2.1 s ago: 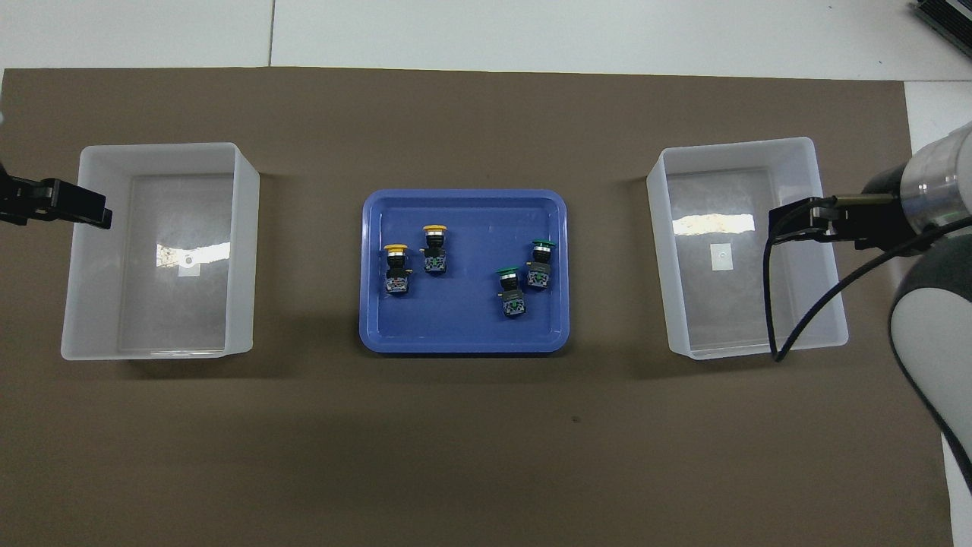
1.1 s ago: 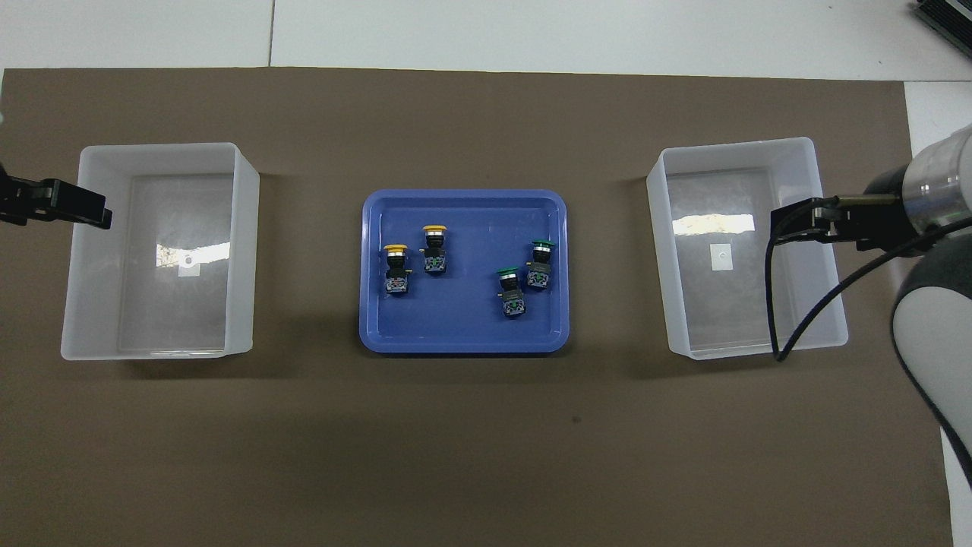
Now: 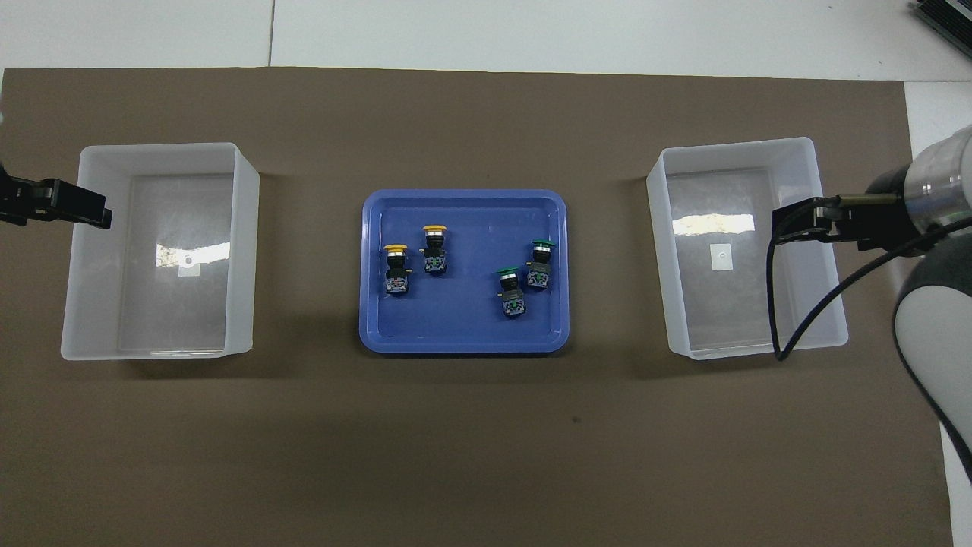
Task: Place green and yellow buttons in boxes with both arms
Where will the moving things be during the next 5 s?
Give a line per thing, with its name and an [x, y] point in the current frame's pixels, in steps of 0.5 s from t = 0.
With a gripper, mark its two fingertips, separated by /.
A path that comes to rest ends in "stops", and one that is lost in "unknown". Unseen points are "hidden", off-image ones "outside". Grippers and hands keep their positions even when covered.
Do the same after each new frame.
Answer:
green push button: [512, 293] [512, 293] [512, 293] [512, 293] [512, 293] [512, 293] hidden [512, 293] [510, 288] [520, 263] [570, 235]
robot's right gripper: [860, 239]/[779, 234] [850, 227]/[770, 223] [764, 223]/[690, 221] [650, 236]/[583, 237] [572, 247]/[512, 254] [559, 266]/[503, 276] [538, 284]/[485, 297] [533, 290]/[484, 304] [519, 293]/[497, 299] [533, 262]/[510, 267] [609, 231]/[582, 232]

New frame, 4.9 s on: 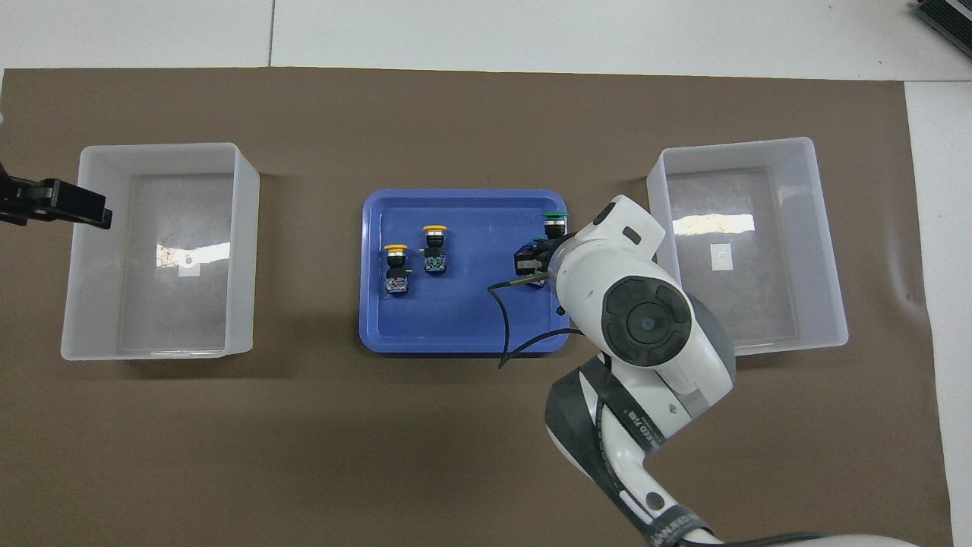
green push button: [554, 239] [687, 211] [751, 203] [739, 195] [742, 190] [734, 190] [729, 191] hidden hidden [729, 191] [729, 191]
robot's right gripper: [596, 234]/[570, 236] [705, 218]/[677, 219] [766, 208]/[740, 209] [750, 197]/[726, 200] [751, 200]/[728, 202] [746, 192]/[714, 195] [773, 183]/[716, 190] [709, 197]/[648, 197] [620, 207]/[562, 201] [575, 234]/[521, 224] [554, 247]/[502, 238]

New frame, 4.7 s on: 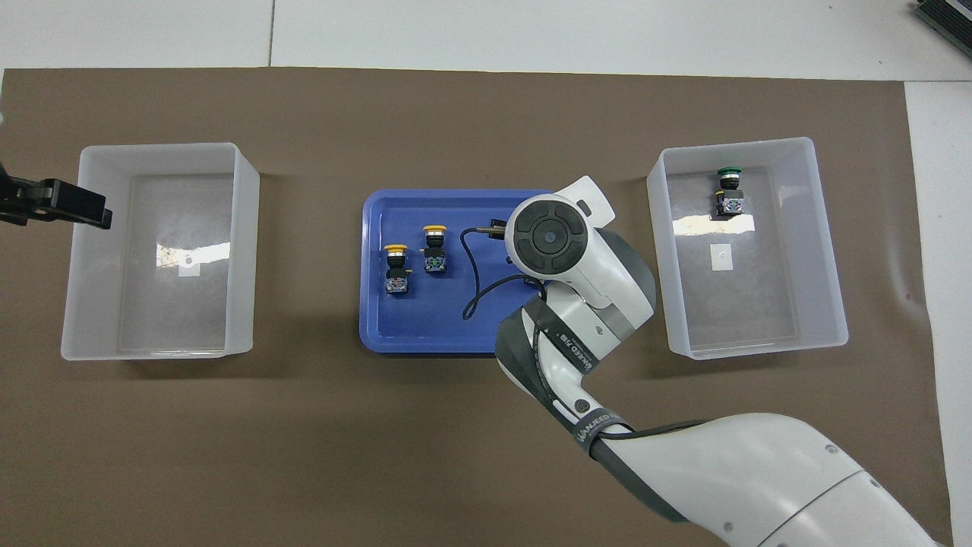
green push button: hidden hidden hidden hidden hidden hidden hidden [712, 201] [697, 199] [689, 202] [688, 204]
robot's left gripper: [100, 217]/[21, 214] [100, 217]/[21, 214] [100, 217]/[21, 214] [100, 217]/[21, 214] [100, 217]/[21, 214] [100, 217]/[21, 214] [104, 216]/[25, 212] [172, 201]/[93, 199] [211, 209]/[135, 206] [329, 221]/[265, 226] [392, 242]/[336, 247]
robot's right gripper: [564, 240]/[510, 231] [547, 259]/[495, 251] [554, 270]/[502, 265] [545, 269]/[502, 265] [538, 255]/[516, 256] [633, 219]/[606, 221] [727, 209]/[701, 214] [728, 198]/[704, 206] [702, 196]/[680, 204] [715, 191]/[675, 206] [745, 193]/[692, 204]

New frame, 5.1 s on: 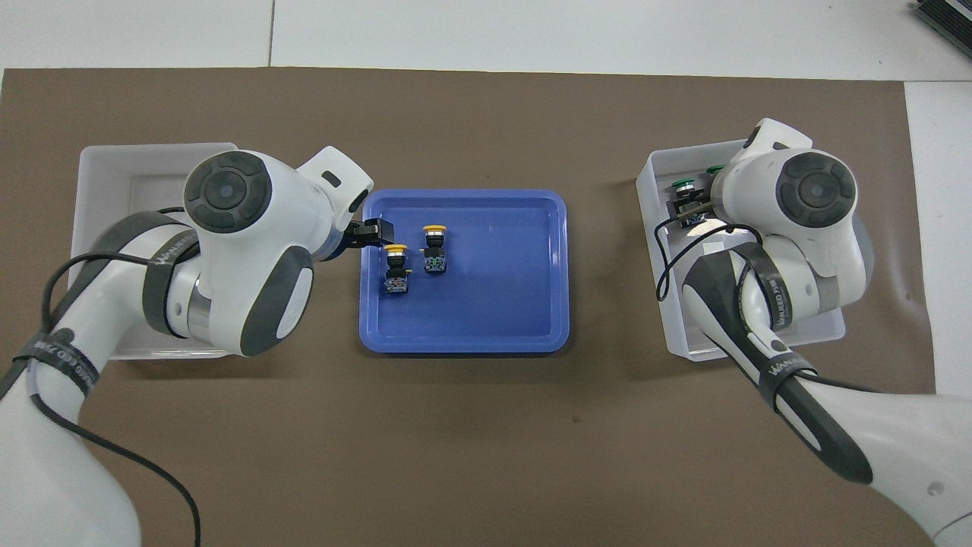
yellow push button: [396, 269] [396, 269] [396, 269] hidden hidden hidden hidden hidden [255, 160] [171, 199] [189, 213]
robot's left gripper: [402, 246]/[346, 251] [418, 261]/[366, 264] [424, 266]/[376, 267] [427, 269]/[380, 267] [424, 281]/[389, 279] [418, 278]/[393, 277] [399, 248]/[375, 248] [314, 188]/[286, 190] [177, 180]/[148, 180] [197, 224]/[171, 223] [218, 231]/[184, 229]
robot's right gripper: [754, 197]/[696, 204] [811, 217]/[738, 219] [837, 222]/[758, 224] [834, 227]/[755, 228] [845, 251]/[764, 252] [848, 259]/[768, 260] stops

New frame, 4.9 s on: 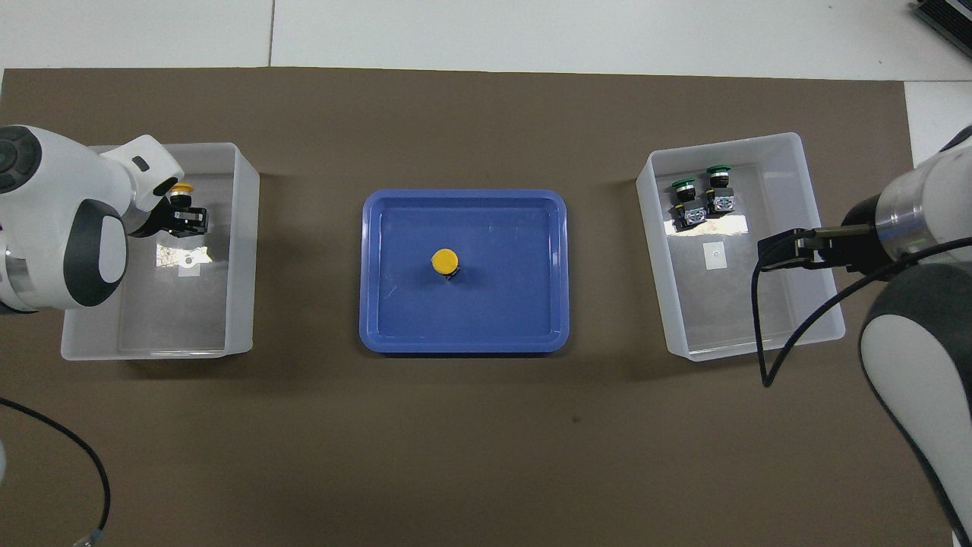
yellow push button: [184, 210] [202, 221] hidden hidden [204, 222] stops
robot's left gripper: [212, 234]/[187, 233] [207, 203]/[147, 199] [283, 180]/[219, 178] [403, 209]/[343, 213] [455, 243]/[399, 249] [471, 254]/[416, 262] [469, 256]/[420, 264] [469, 257]/[430, 264] [464, 257]/[435, 263] [458, 257]/[438, 261] [452, 254]/[432, 258]

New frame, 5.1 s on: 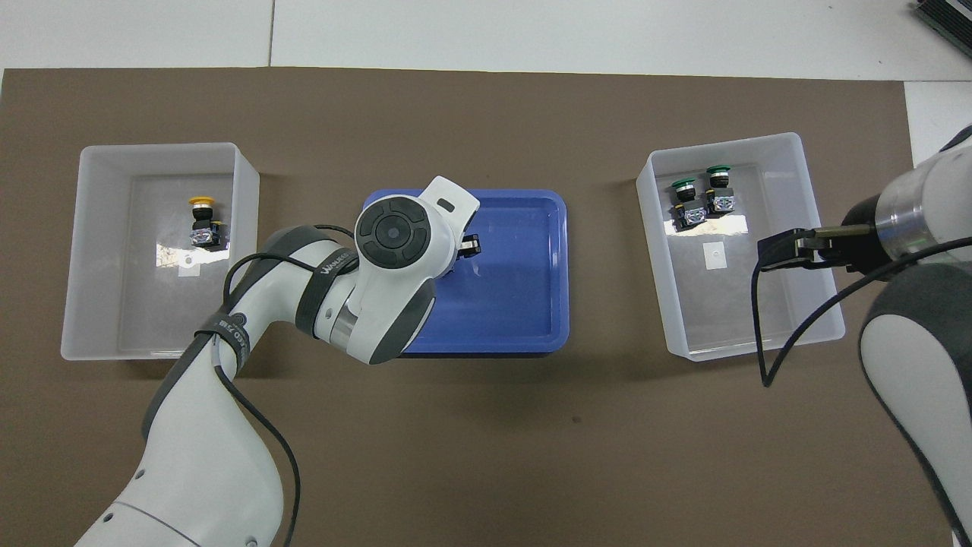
yellow push button: hidden hidden [215, 180] [128, 199] [137, 241] [153, 260] stops
robot's left gripper: [450, 251]/[430, 255] [383, 198]/[361, 205] [224, 168]/[200, 173] [129, 192]/[104, 193] [154, 239]/[131, 240] [168, 249]/[135, 250] [153, 211]/[92, 211] [133, 195]/[65, 192] [118, 213]/[39, 203] [135, 229]/[60, 219] [144, 242]/[68, 231]

